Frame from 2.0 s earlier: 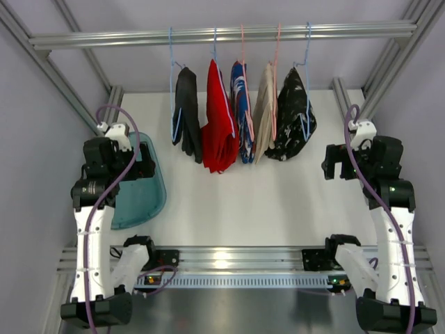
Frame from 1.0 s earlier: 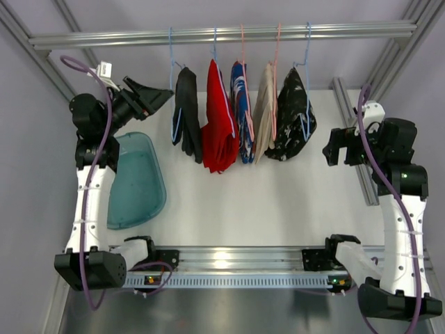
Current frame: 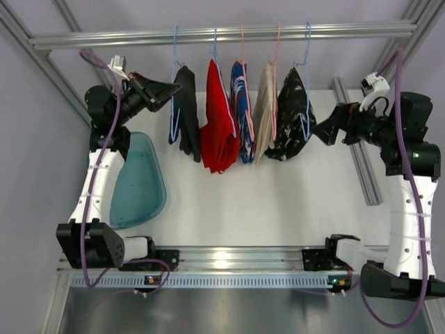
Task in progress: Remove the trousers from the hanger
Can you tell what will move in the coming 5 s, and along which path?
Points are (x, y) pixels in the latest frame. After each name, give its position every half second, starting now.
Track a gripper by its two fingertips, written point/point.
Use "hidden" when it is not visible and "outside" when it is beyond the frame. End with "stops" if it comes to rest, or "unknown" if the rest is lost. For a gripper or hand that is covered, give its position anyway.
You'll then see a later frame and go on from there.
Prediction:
black trousers: (185, 114) (188, 103) (185, 108) (189, 126) (189, 133) (186, 129) (185, 140) (184, 168) (207, 153) (203, 148) (192, 147)
light blue wire hanger: (176, 88) (174, 83) (171, 109) (171, 127) (171, 132) (169, 131) (174, 131) (184, 134) (198, 117) (191, 110) (182, 111)
robot's left gripper: (181, 86)/(181, 86) (177, 82)/(177, 82) (174, 114)/(174, 114) (174, 135)/(174, 135) (174, 139)/(174, 139) (172, 140)/(172, 140) (152, 133)/(166, 144) (146, 152)/(168, 166) (165, 164)/(181, 184) (172, 163)/(185, 185) (173, 155)/(186, 176)
robot's right gripper: (313, 128)/(335, 125) (307, 112)/(323, 110) (285, 95)/(298, 89) (211, 108)/(222, 102) (157, 127)/(168, 121) (153, 119)/(157, 118) (152, 130)/(152, 130) (171, 116)/(171, 116) (185, 96)/(185, 96) (177, 92)/(177, 92) (167, 93)/(167, 93)

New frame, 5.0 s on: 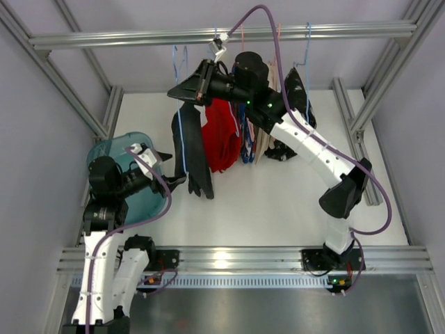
black trousers: (192, 147) (195, 146) (191, 145) (193, 145) (189, 146) (192, 148) (191, 147) (187, 147) (165, 129) (120, 112) (78, 156)
light blue wire hanger: (181, 111) (180, 109) (181, 109) (181, 109) (181, 109) (182, 111) (182, 110) (181, 112) (181, 128) (181, 131) (185, 146)
robot's left gripper: (173, 156)/(186, 176) (182, 152)/(193, 169) (178, 155)/(190, 173) (179, 153)/(191, 171) (176, 154)/(188, 172) (174, 156)/(186, 174) (178, 152)/(189, 169) (180, 150)/(180, 150) (155, 111)/(155, 111) (97, 84)/(97, 84) (59, 136)/(59, 136)
robot's right gripper: (167, 93)/(167, 93) (164, 95)/(164, 95) (167, 92)/(167, 92) (167, 93)/(167, 93) (167, 93)/(167, 93) (167, 93)/(167, 93) (167, 96)/(167, 96) (167, 94)/(167, 94) (175, 114)/(175, 114) (182, 127)/(182, 127) (188, 144)/(188, 144)

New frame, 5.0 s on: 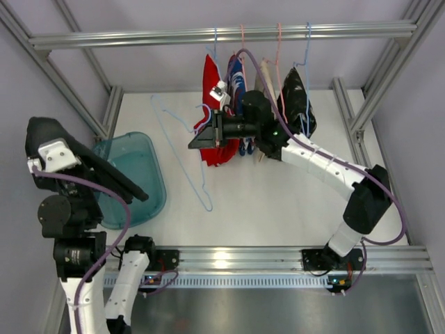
black trousers: (75, 160) (100, 179) (131, 178) stops
light blue wire hanger: (185, 148) (194, 151) (210, 150) (211, 161) (198, 176) (200, 187) (200, 189) (200, 183) (200, 176) (206, 167) (272, 151)
robot's left gripper: (59, 144)/(59, 144) (98, 156)/(98, 156) (108, 154)/(130, 154) (147, 151)/(167, 172) (163, 162)/(175, 185) (166, 165)/(169, 171) (169, 174)/(169, 174) (170, 169)/(170, 169) (170, 166)/(170, 166) (162, 153)/(175, 172) (142, 127)/(169, 147)
robot's right gripper: (188, 146)/(188, 146) (198, 153)/(198, 153) (217, 155)/(217, 155) (220, 163)/(220, 163) (197, 177)/(197, 177) (190, 189)/(190, 189) (199, 167)/(204, 161) (221, 178)/(228, 163) (225, 182)/(227, 176) (232, 179)/(232, 179) (294, 152)/(294, 152)

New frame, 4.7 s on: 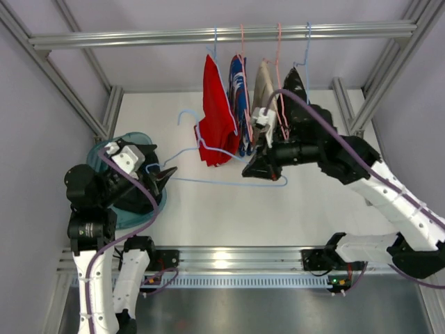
light blue wire hanger: (211, 162) (302, 146) (388, 128) (369, 89) (383, 72) (374, 76) (370, 71) (372, 79) stops
robot's left gripper: (157, 146)/(176, 167) (141, 123)/(167, 142) (143, 120)/(168, 138) (140, 124)/(167, 144) (145, 128)/(170, 146) (152, 128)/(174, 142) (160, 109)/(177, 117) (196, 94)/(210, 98) (221, 90)/(231, 88) (233, 88)/(233, 88) (237, 84)/(237, 84)
robot's right gripper: (243, 173)/(243, 173) (330, 154)/(330, 154) (384, 161)/(384, 161) (368, 110)/(368, 110) (391, 92)/(391, 92) (381, 110)/(386, 110) (375, 107)/(412, 104) (362, 112)/(400, 103) (346, 123)/(378, 114) (343, 125)/(374, 116) (340, 122)/(367, 114)

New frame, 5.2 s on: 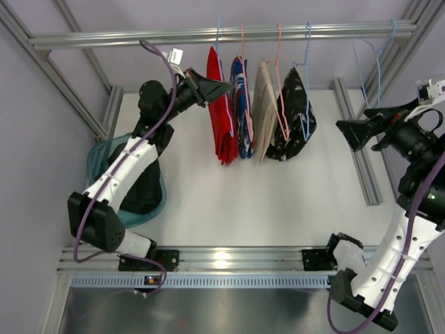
red trousers: (221, 109) (205, 131) (207, 138) (205, 138) (199, 133) (204, 142) (213, 143) (212, 136) (212, 135) (216, 128) (212, 125)
light blue wire hanger: (222, 79) (208, 106) (204, 116) (203, 116) (197, 112) (204, 116) (208, 111) (205, 103) (205, 102) (206, 100) (203, 110)
robot's left gripper: (232, 84)/(232, 84) (219, 115)/(219, 115) (213, 128)/(213, 128) (211, 128)/(211, 128) (210, 128)/(210, 128) (175, 139)/(190, 158) (185, 165)/(196, 186) (186, 158)/(199, 177) (194, 147)/(206, 162) (196, 140)/(208, 152) (198, 139)/(198, 140)
robot's right gripper: (340, 119)/(365, 111) (334, 108)/(354, 99) (241, 104)/(255, 95) (196, 104)/(208, 99) (187, 106)/(187, 106) (193, 111)/(193, 111) (194, 93)/(194, 93) (194, 89)/(194, 89) (195, 89)/(195, 89) (195, 88)/(195, 88) (193, 98)/(193, 98)

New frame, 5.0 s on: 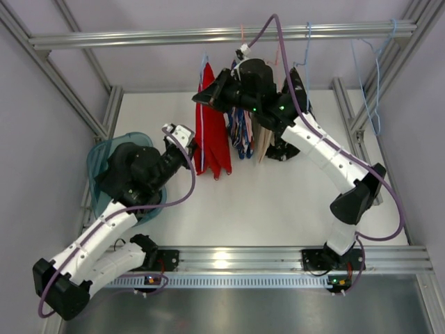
red trousers: (212, 125) (190, 133) (164, 111) (108, 157) (73, 191) (105, 181) (122, 175) stops
light blue wire hanger: (203, 111) (203, 122) (211, 128) (215, 136) (220, 144) (233, 146) (239, 151) (221, 165) (207, 181) (203, 178) (203, 174)
robot's left gripper: (198, 139)/(198, 139) (179, 101)/(179, 101) (127, 60)/(128, 60) (47, 109)/(47, 109) (48, 160)/(49, 160) (109, 147)/(114, 147) (126, 128)/(153, 141) (164, 153)/(178, 180) (169, 156)/(178, 175) (174, 173)/(174, 174) (178, 169)/(178, 170)
robot's right gripper: (194, 97)/(194, 97) (204, 114)/(204, 114) (208, 122)/(208, 122) (210, 131)/(210, 131) (218, 144)/(218, 144) (237, 152)/(237, 152) (246, 160)/(246, 160) (228, 168)/(228, 168) (198, 184)/(198, 184) (200, 190)/(205, 177) (238, 187)/(245, 168)

